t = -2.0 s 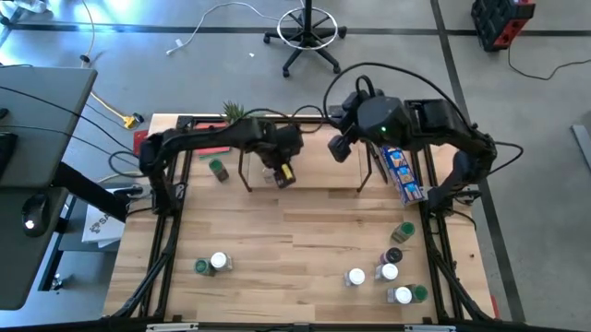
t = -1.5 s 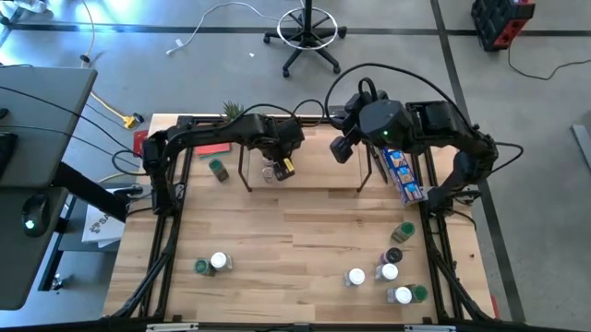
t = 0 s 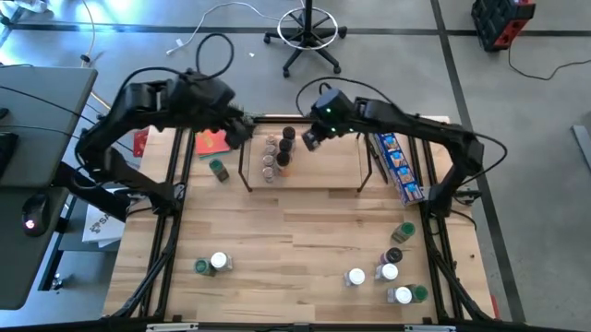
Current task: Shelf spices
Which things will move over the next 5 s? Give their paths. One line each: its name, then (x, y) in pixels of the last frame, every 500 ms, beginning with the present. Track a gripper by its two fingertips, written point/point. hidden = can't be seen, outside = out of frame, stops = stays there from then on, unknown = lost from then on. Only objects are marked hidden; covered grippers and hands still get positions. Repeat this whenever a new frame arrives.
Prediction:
robot's left gripper: (242, 115)/(254, 127) (233, 125)/(246, 137) (234, 125)/(246, 136) (235, 123)/(248, 135) (234, 125)/(246, 137) (226, 163)/(235, 178) (205, 216)/(213, 232) (206, 240)/(211, 257) (215, 233)/(221, 249) (220, 229)/(227, 245) (220, 229)/(227, 244)
robot's right gripper: (308, 131)/(308, 131) (303, 132)/(304, 132) (298, 131)/(298, 131) (293, 136)/(294, 136) (297, 137)/(297, 137) (296, 165)/(296, 164) (294, 166)/(294, 166) (304, 144)/(305, 144) (342, 184)/(342, 184) (383, 255)/(381, 243) (406, 263)/(398, 250)

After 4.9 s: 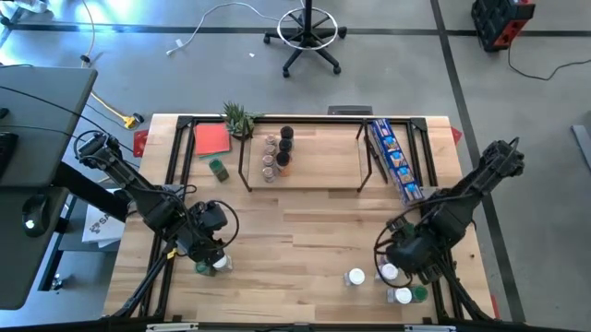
black-capped purple spice jar: (391, 256) (391, 256) (391, 256) (386, 256) (382, 256) (341, 218) (297, 185) hidden hidden hidden hidden
robot's left gripper: (221, 229)/(227, 244) (220, 229)/(227, 244) (218, 229)/(225, 244) (217, 229)/(224, 244) (217, 230)/(224, 245) (223, 216)/(231, 230) (226, 203)/(235, 215) stops
robot's right gripper: (406, 266)/(398, 252) (402, 265)/(393, 249) (396, 263)/(388, 248) (396, 263)/(387, 247) (392, 261)/(387, 249) (350, 225)/(352, 213) (292, 181)/(298, 172) (285, 182)/(292, 174) (285, 180)/(292, 171) (282, 177)/(290, 168) (281, 175)/(290, 166)

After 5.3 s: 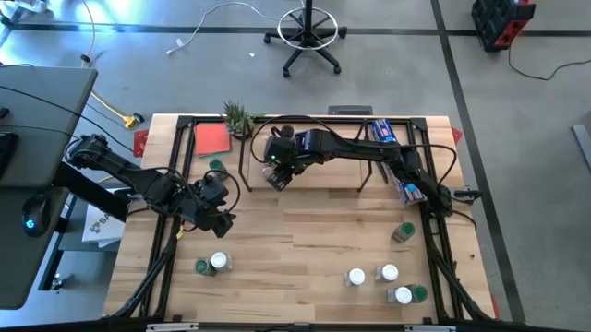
green-capped spice jar: (205, 267) (205, 267) (205, 267) (205, 267) (205, 267) (205, 267) (205, 267) (205, 267) (205, 267) (200, 276) (264, 206)
robot's left gripper: (226, 203)/(235, 216) (226, 203)/(235, 216) (226, 204)/(235, 217) (225, 204)/(235, 217) (225, 205)/(235, 217) (224, 215)/(230, 229) (190, 252)/(191, 270) (194, 255)/(193, 275) (207, 257)/(205, 276) (194, 268)/(194, 282) (254, 196)/(259, 206)
robot's right gripper: (282, 174)/(290, 165) (281, 175)/(291, 164) (282, 175)/(293, 164) (282, 172)/(294, 161) (285, 166)/(295, 152) (310, 206)/(310, 189) (324, 218)/(325, 200) (324, 215)/(325, 198) (323, 209)/(325, 191) (332, 182)/(336, 165) (367, 148)/(372, 130)

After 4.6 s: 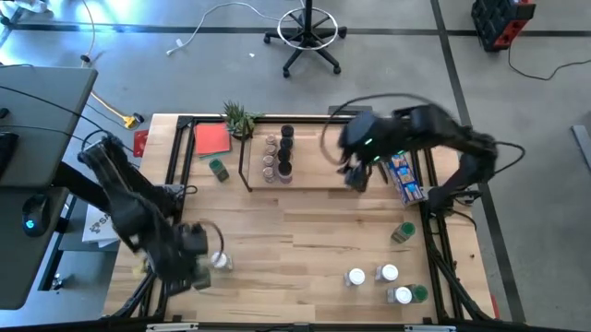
green-capped spice jar: (199, 278) (281, 188) (319, 142) (326, 130) (319, 134) (314, 136) stops
robot's left gripper: (195, 264)/(196, 277) (271, 179)/(276, 189) (320, 129)/(325, 137) (322, 125)/(324, 135) (315, 133)/(316, 143) (313, 130)/(315, 141) (313, 128)/(314, 141) stops
robot's right gripper: (339, 171)/(343, 153) (374, 148)/(378, 130) (397, 136)/(403, 118) (394, 132)/(402, 115) stops

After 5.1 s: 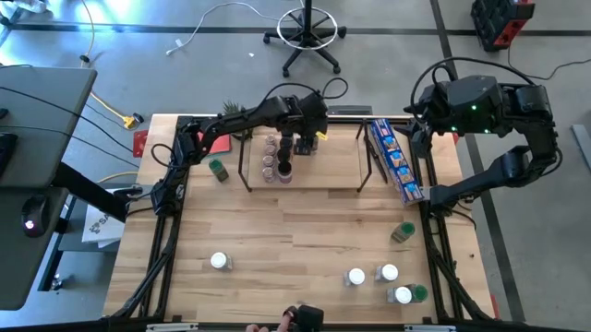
green-capped spice jar: (219, 171) (219, 171) (219, 171) (219, 171) (219, 171) (219, 171) (219, 171) (219, 171) (212, 175) (220, 200) hidden
robot's left gripper: (313, 123)/(312, 139) (318, 119)/(318, 136) (296, 116)/(303, 133) (252, 128)/(264, 144) (203, 156)/(220, 162) (205, 163)/(218, 174) (210, 162)/(222, 171) (211, 166)/(220, 172) (202, 175)/(213, 178) (213, 206)/(221, 211) (238, 222)/(244, 228)
robot's right gripper: (394, 128)/(403, 111) (394, 128)/(403, 111) (390, 123)/(398, 105) (388, 129)/(394, 109) (386, 123)/(393, 103) (386, 123)/(393, 103) (386, 123)/(393, 103) (385, 122)/(393, 103) (385, 122)/(393, 103) (384, 120)/(392, 100) (382, 120)/(390, 100)

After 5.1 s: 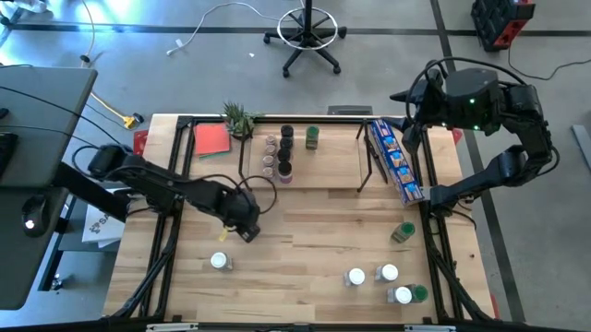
green-capped spice jar: hidden (260, 222) (266, 226) (276, 234) (279, 237) (287, 241) (290, 242) (293, 243) (295, 244) (291, 244) (286, 244)
robot's left gripper: (242, 220)/(248, 226) (244, 230)/(252, 240) (252, 210)/(255, 224) (259, 240)/(262, 253) (271, 226)/(270, 241) (282, 251)/(280, 261) (282, 240)/(280, 248) (297, 227)/(289, 241) (302, 233)/(289, 246) (302, 244)/(293, 256) (296, 238)/(296, 239)
robot's right gripper: (381, 119)/(389, 99) (380, 117)/(388, 97) (379, 117)/(387, 98) (378, 118)/(385, 98) (371, 121)/(378, 100) (371, 123)/(377, 103) (373, 126)/(379, 106) (384, 132)/(391, 112) (391, 129)/(399, 111) (391, 128)/(399, 110) (393, 121)/(402, 102)

